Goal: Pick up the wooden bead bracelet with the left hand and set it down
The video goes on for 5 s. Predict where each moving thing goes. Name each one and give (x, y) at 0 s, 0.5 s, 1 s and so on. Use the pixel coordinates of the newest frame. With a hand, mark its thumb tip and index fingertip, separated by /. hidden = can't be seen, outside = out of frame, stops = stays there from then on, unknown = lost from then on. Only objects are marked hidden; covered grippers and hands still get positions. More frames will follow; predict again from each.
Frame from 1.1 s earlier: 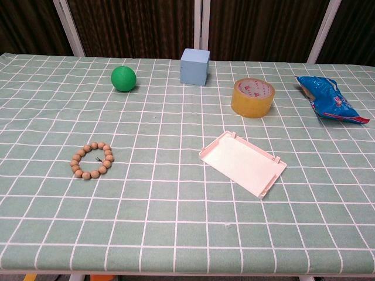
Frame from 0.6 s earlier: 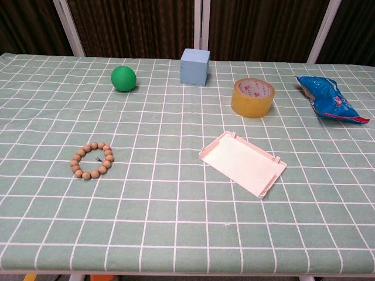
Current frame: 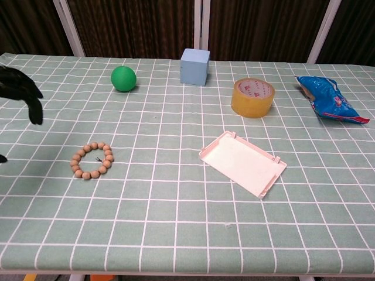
wooden bead bracelet: (92, 160) (92, 160) (92, 160) (92, 160) (90, 159) (86, 132) (82, 99) (79, 80) (80, 80) (78, 92) (73, 97)
left robot hand: (5, 159)/(38, 122) (49, 182)/(76, 159) (71, 181)/(91, 164) (75, 179)/(88, 167) (78, 176)/(83, 166) (78, 135)/(83, 124) (71, 83)/(79, 80) (61, 48)/(79, 65) (61, 43)/(80, 63) (72, 60)/(78, 75) (74, 67)/(73, 81)

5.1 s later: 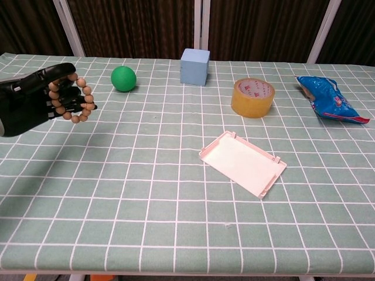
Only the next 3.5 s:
wooden bead bracelet: (71, 97) (78, 96) (83, 93) (89, 85) (84, 86) (79, 118) (90, 165) (90, 165)
left robot hand: (74, 67)/(72, 81) (71, 67)/(75, 81) (66, 71)/(81, 80) (60, 64)/(93, 74) (56, 59)/(93, 76) (72, 108)/(84, 103) (84, 139)/(85, 125) outside

